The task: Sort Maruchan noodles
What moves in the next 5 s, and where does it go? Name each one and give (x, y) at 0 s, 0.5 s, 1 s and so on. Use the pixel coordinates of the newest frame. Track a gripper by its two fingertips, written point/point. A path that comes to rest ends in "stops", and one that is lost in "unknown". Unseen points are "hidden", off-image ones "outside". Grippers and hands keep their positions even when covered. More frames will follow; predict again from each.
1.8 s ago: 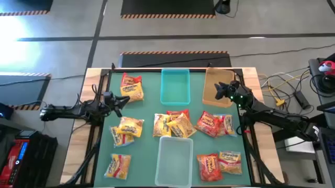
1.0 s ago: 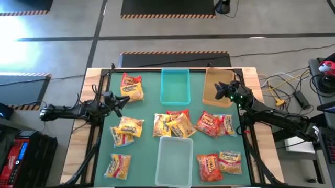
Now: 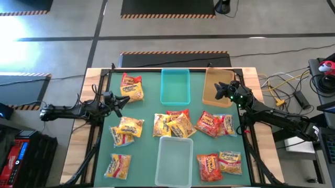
robot's left gripper: (130, 97)/(130, 98) (130, 97)/(130, 98) (130, 97)/(130, 98) (130, 97)/(130, 98) (129, 96)/(130, 97) (129, 96)/(130, 96) (128, 93)/(128, 94) (130, 96)/(130, 97) (136, 97)/(136, 97) (151, 104)/(152, 105) (162, 117)/(163, 118)
robot's right gripper: (214, 84)/(218, 83) (213, 86)/(217, 85) (213, 88)/(217, 86) (213, 88)/(217, 86) (213, 88)/(217, 86) (215, 76)/(218, 75) (218, 70)/(219, 69) (210, 72)/(213, 70) (208, 82)/(210, 80) (205, 82)/(207, 82) (203, 90)/(203, 88)

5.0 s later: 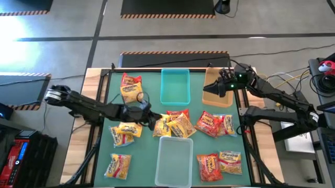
robot's left gripper: (162, 117)/(163, 118) (170, 126)/(170, 127) (169, 133)/(169, 134) (171, 128)/(171, 130) (174, 128)/(175, 129) (174, 126)/(174, 126) (172, 124)/(172, 125) (171, 122)/(172, 123) stops
robot's right gripper: (203, 90)/(203, 88) (199, 109)/(198, 106) (191, 118)/(191, 114) (189, 124)/(190, 121) (188, 126)/(189, 122) (188, 127)/(189, 123) (187, 124)/(188, 120) (185, 122)/(187, 119) (184, 120)/(186, 117) (183, 117)/(186, 114) (180, 120)/(182, 117)

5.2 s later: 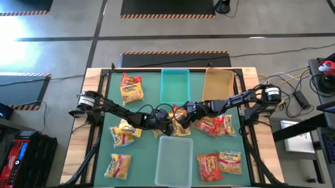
yellow Maruchan noodle packet: (180, 124) (181, 124) (184, 117) (187, 110) (191, 103) (196, 95) (197, 91) (191, 97) (189, 96) (186, 93) (181, 92)
robot's left gripper: (171, 120)/(172, 121) (172, 122)/(172, 123) (173, 118)/(174, 119) (173, 114)/(176, 118) (175, 97)/(180, 105) (173, 93)/(178, 99) (161, 94)/(162, 99) (170, 95)/(171, 100) (172, 91)/(172, 99) stops
robot's right gripper: (178, 122)/(181, 120) (178, 124)/(180, 122) (185, 122)/(186, 119) (188, 115)/(189, 112) (190, 102)/(191, 98) (194, 94)/(195, 90) (195, 93)/(196, 88) (189, 97)/(190, 93) (188, 96)/(189, 92) (184, 94)/(184, 89) (179, 92)/(180, 87)

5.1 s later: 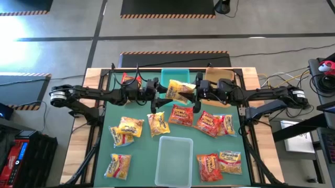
yellow Maruchan noodle packet: (180, 92) (177, 92) (176, 92) (176, 93) (177, 97) (178, 104) (180, 109) (182, 113) stops
robot's left gripper: (173, 91)/(173, 99) (173, 90)/(173, 98) (173, 93)/(173, 97) (173, 94)/(173, 98) (172, 97)/(172, 100) (176, 107)/(175, 109) (179, 114)/(178, 116) (181, 113)/(180, 115) stops
robot's right gripper: (179, 92)/(180, 87) (176, 92)/(176, 88) (174, 93)/(174, 88) (181, 96)/(182, 90) (191, 92)/(193, 85) (186, 99)/(188, 93) (185, 107)/(187, 100) (185, 108)/(187, 101) (183, 112)/(185, 106) stops

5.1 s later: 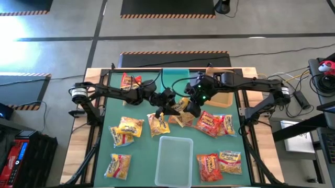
yellow Maruchan noodle packet: (183, 112) (194, 106) (207, 83) (215, 73) (216, 74) (216, 74) (218, 73) (220, 73) (219, 78) (218, 82) (218, 82)
robot's left gripper: (182, 111)/(180, 114) (182, 106)/(180, 110) (181, 105)/(178, 109) (179, 107)/(176, 111) (180, 106)/(177, 109) (180, 106)/(177, 109) (180, 106)/(177, 109) (180, 106)/(177, 109) (180, 106)/(177, 109) (180, 106)/(177, 109) (176, 112)/(172, 114)
robot's right gripper: (185, 111)/(186, 108) (196, 105)/(198, 101) (209, 85)/(211, 81) (213, 76)/(216, 73) (214, 74)/(217, 73) (215, 72)/(218, 70) (216, 73)/(220, 72) (217, 69)/(220, 68) (217, 70)/(222, 69) (207, 68)/(213, 68) (193, 85)/(197, 82)

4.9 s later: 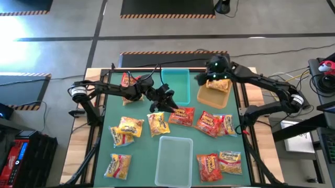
yellow Maruchan noodle packet: (159, 124) (159, 124) (159, 124) (159, 124) (159, 124) (159, 124) (159, 124) (164, 126) (165, 125) (166, 123) (169, 120)
robot's left gripper: (177, 110)/(174, 112) (170, 117)/(166, 118) (162, 119)/(159, 119) (158, 114)/(159, 116) (152, 114)/(155, 116) (150, 122)/(153, 125) (151, 124)/(154, 127) (157, 127)/(160, 130) (158, 126)/(161, 129) (159, 123)/(162, 126) (160, 122)/(164, 124)
robot's right gripper: (194, 79)/(198, 77) (198, 105)/(201, 101) (198, 106)/(201, 102) (197, 107)/(200, 103) (195, 106)/(199, 102) (194, 105)/(197, 101) (190, 105)/(193, 101) (187, 111)/(191, 107) (178, 120)/(182, 116) (174, 123)/(178, 119) (170, 122)/(174, 119)

